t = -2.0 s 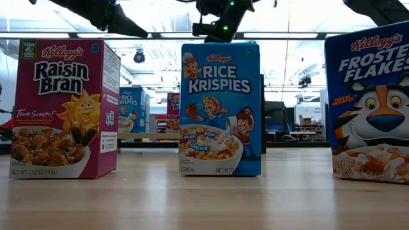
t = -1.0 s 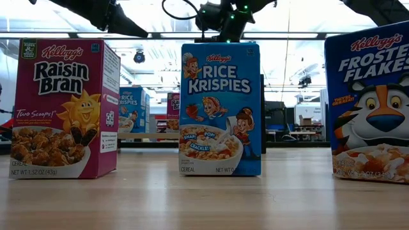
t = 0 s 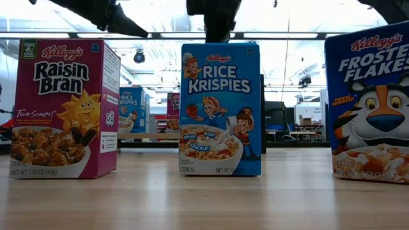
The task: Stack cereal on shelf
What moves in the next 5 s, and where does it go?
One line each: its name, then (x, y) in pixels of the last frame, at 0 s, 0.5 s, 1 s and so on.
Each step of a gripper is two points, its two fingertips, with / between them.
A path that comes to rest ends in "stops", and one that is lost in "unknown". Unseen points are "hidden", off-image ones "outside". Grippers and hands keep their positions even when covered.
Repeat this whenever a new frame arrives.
robot's right gripper: (206, 58)/(206, 58) (233, 22)/(233, 22) outside (401, 3)/(401, 3) outside outside outside outside outside outside outside

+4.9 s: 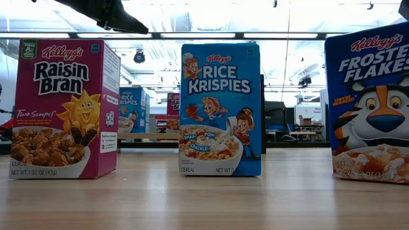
purple Raisin Bran cereal box: hidden hidden (406, 43) (325, 46) (239, 40) hidden (190, 100) (186, 106) stops
robot's left gripper: (147, 32)/(147, 31) (147, 32)/(147, 31) (147, 32)/(147, 31) (147, 31)/(147, 30) (147, 31)/(147, 30) (147, 29)/(147, 29) (141, 20)/(141, 19) (141, 21)/(141, 20) (142, 21)/(141, 20) (142, 20)/(142, 19) (144, 25)/(144, 25)
robot's right gripper: outside outside outside (332, 20)/(332, 27) (248, 17)/(249, 24) (203, 52)/(205, 53) (187, 82)/(188, 81) (183, 86)/(183, 85) (181, 86)/(182, 85) (178, 79)/(178, 78) (191, 64)/(191, 64)

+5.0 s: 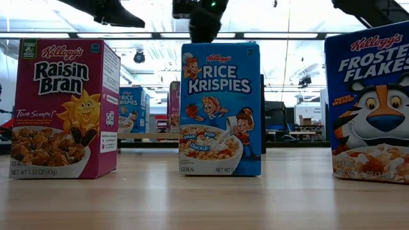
robot's left gripper: (144, 25)/(144, 25) (150, 44)/(148, 44) (156, 84)/(155, 84) (180, 96)/(180, 96) (192, 94)/(192, 94) (191, 99)/(191, 99) (185, 105)/(185, 105) (186, 104)/(186, 104) (202, 84)/(202, 84) (197, 85)/(197, 85) (192, 88)/(192, 88)
robot's right gripper: (191, 64)/(191, 64) (213, 64)/(213, 65) (208, 76)/(208, 76) (210, 73)/(210, 73) (221, 55)/(221, 55) (225, 56)/(225, 56) stops

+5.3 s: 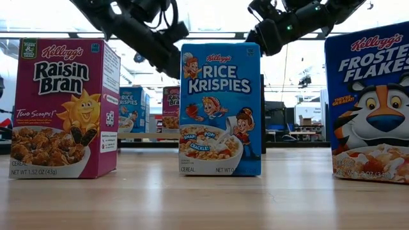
robot's left gripper: (193, 79)/(193, 79) (167, 61)/(167, 61) (152, 69)/(152, 69) (151, 70)/(151, 70) (152, 70)/(152, 70) (151, 73)/(151, 73) (153, 72)/(153, 72) (154, 71)/(154, 71) (154, 71)/(154, 71) (155, 71)/(155, 71) (166, 82)/(166, 82)
robot's right gripper: (225, 58)/(225, 58) (215, 62)/(215, 62) (185, 75)/(185, 75) (184, 81)/(184, 81) (187, 85)/(187, 85) (188, 86)/(188, 86) (189, 88)/(189, 88) (189, 93)/(189, 93) (188, 100)/(188, 100) (186, 98)/(186, 98) (184, 93)/(184, 93)

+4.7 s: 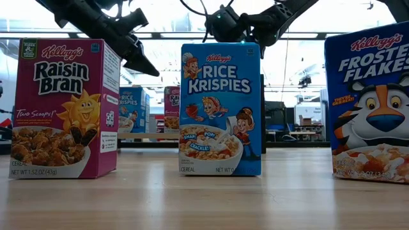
robot's left gripper: (158, 74)/(158, 74) (168, 92)/(168, 92) (172, 103)/(172, 103) (171, 102)/(171, 102) (171, 88)/(171, 88) (158, 58)/(158, 58) (149, 59)/(149, 59) (148, 56)/(148, 56) (134, 52)/(134, 52) (127, 59)/(127, 59) (129, 57)/(129, 57)
robot's right gripper: (185, 97)/(185, 97) (186, 86)/(186, 86) (187, 80)/(187, 80) (189, 77)/(189, 77) (192, 74)/(192, 74) (195, 77)/(195, 77) (190, 73)/(190, 73) (178, 55)/(178, 55) (177, 46)/(177, 46) (180, 49)/(180, 49) (182, 57)/(182, 57)

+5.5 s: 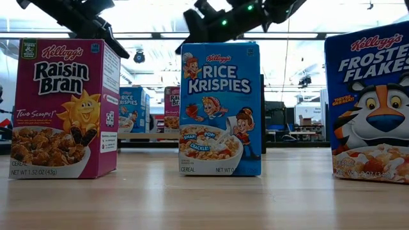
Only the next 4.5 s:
robot's left gripper: (129, 57)/(129, 57) (127, 55)/(127, 55) (132, 58)/(132, 58) (136, 60)/(136, 60) (137, 60)/(137, 60) (137, 60)/(137, 60) (137, 60)/(137, 60) (139, 56)/(139, 56) (146, 47)/(146, 47) (148, 41)/(148, 41)
robot's right gripper: (176, 51)/(176, 52) (172, 56)/(172, 56) (174, 58)/(174, 58) (171, 72)/(171, 72) (173, 83)/(173, 83) (172, 85)/(172, 85) (172, 83)/(172, 83) (175, 55)/(175, 55) (189, 22)/(189, 22) (241, 32)/(241, 32)

